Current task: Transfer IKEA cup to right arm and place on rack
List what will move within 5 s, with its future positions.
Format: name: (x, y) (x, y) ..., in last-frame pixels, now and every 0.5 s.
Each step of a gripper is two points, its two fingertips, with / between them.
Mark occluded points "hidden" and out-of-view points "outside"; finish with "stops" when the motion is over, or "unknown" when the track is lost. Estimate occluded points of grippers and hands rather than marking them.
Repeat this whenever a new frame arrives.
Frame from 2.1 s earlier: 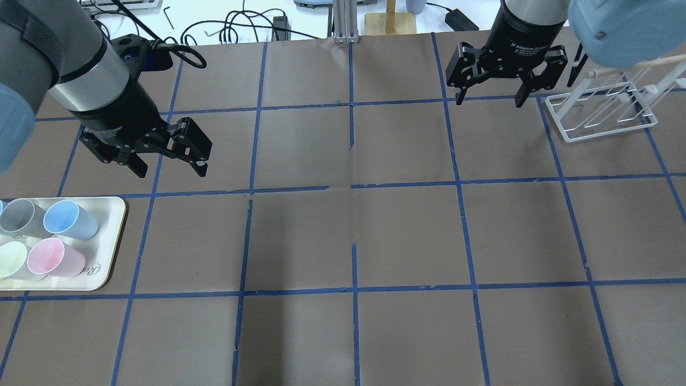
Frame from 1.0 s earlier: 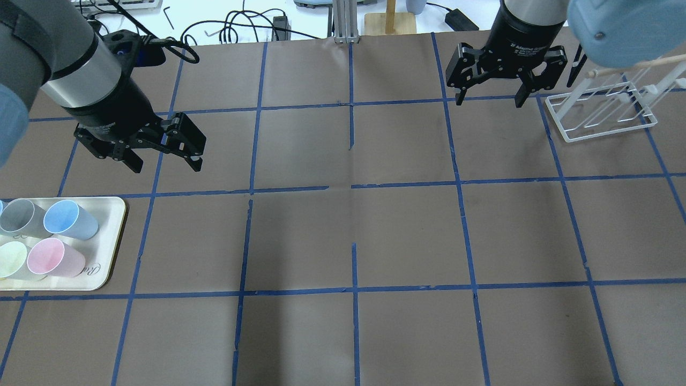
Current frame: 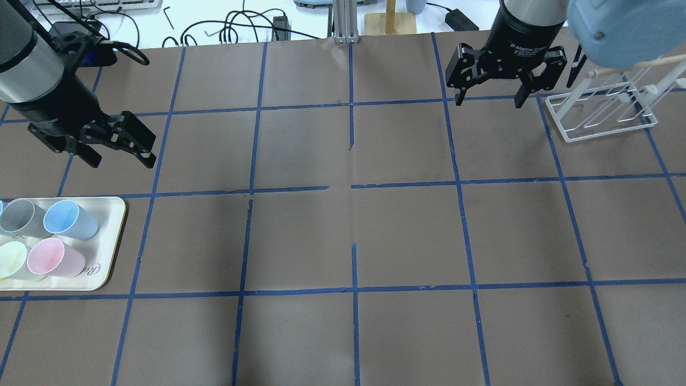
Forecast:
light blue cup: (71, 220) (71, 220) (71, 220) (71, 220) (71, 220) (71, 220) (71, 220) (71, 220) (70, 218) (75, 204) (123, 139)
robot's left gripper: (101, 163)/(151, 164) (56, 166)/(98, 174) (35, 166)/(67, 181) (22, 171)/(43, 188) (34, 172)/(50, 190) (45, 187)/(59, 203) (47, 200)/(59, 216) (50, 208)/(59, 219) (58, 210)/(59, 210) (64, 179)/(65, 180) (107, 142)/(108, 142)

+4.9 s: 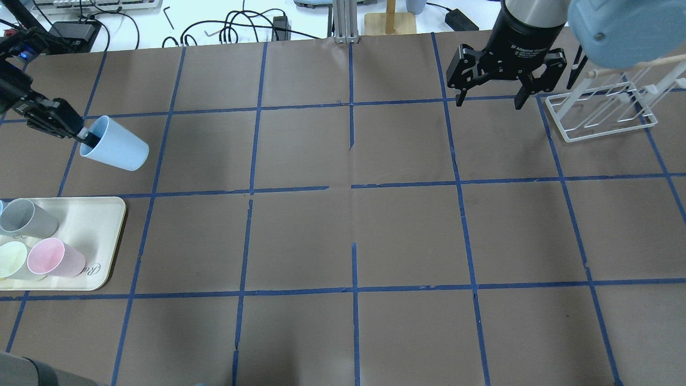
light blue cup: (115, 144) (176, 108) (249, 84) (322, 72) (358, 71) (373, 77) (380, 88) (381, 91) (378, 87) stops
robot's left gripper: (98, 146)/(99, 146) (165, 121)/(165, 120) (241, 105)/(241, 103) (318, 96)/(318, 94) (355, 100)/(355, 99) (360, 104)/(360, 102) (367, 120)/(367, 119) (366, 118)/(366, 117) (362, 114)/(362, 112) stops
robot's right gripper: (461, 101)/(514, 104) (461, 86)/(509, 99) (458, 70)/(495, 95) (434, 45)/(459, 89) (430, 45)/(448, 79) (432, 39)/(447, 48) (424, 27)/(439, 15) (409, 38)/(425, 18) (399, 65)/(410, 34) (394, 80)/(402, 43) (392, 94)/(400, 57)

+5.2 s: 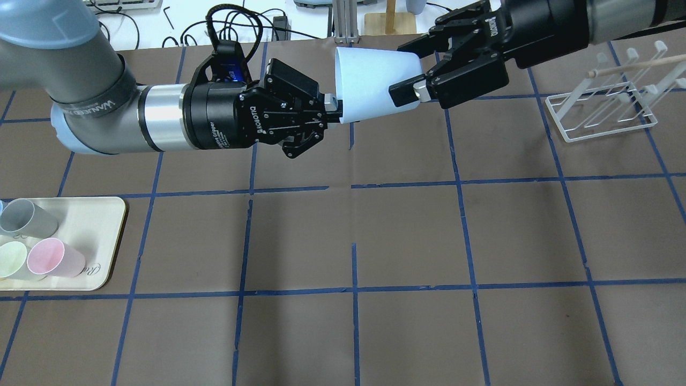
light blue cup: (377, 84) (377, 82) (377, 81) (372, 80) (377, 84) (407, 91) (486, 89) (565, 87) (635, 86) (638, 91) (633, 93)
robot's left gripper: (362, 112)/(362, 110) (362, 111)/(362, 109) (362, 110)/(362, 109) (361, 122)/(360, 92) (340, 127)/(334, 62) (308, 104)/(295, 37) (267, 103)/(260, 52) (201, 164)/(227, 146) (126, 162)/(168, 162) (100, 147)/(151, 140) (114, 152)/(171, 140)
robot's right gripper: (391, 100)/(399, 61) (389, 101)/(398, 62) (384, 98)/(391, 68) (383, 98)/(390, 70) (386, 99)/(393, 72) (415, 108)/(422, 82) (502, 108)/(512, 83) (597, 106)/(609, 78) (644, 91)/(655, 61) (644, 96)/(654, 68) (640, 94)/(650, 67)

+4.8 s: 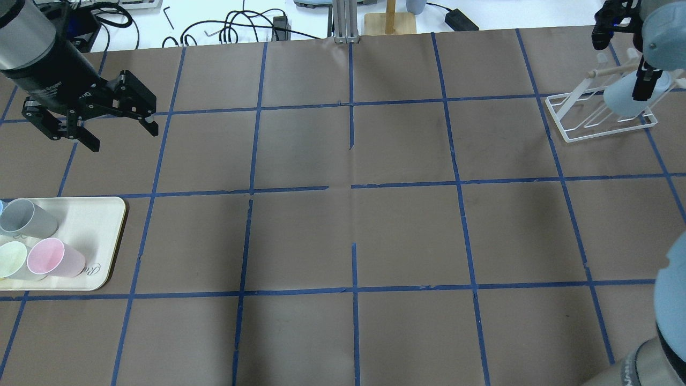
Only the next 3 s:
light blue cup: (636, 93) (630, 93) (615, 105) stops
robot's left gripper: (102, 147)/(156, 133) (144, 167)/(201, 159) (155, 179)/(210, 176) stops
robot's right gripper: (642, 95)/(652, 68) (637, 95)/(647, 68) (626, 96)/(641, 59) (626, 83)/(645, 45) (577, 70)/(618, 41) (484, 70)/(536, 66) (471, 80)/(527, 85)

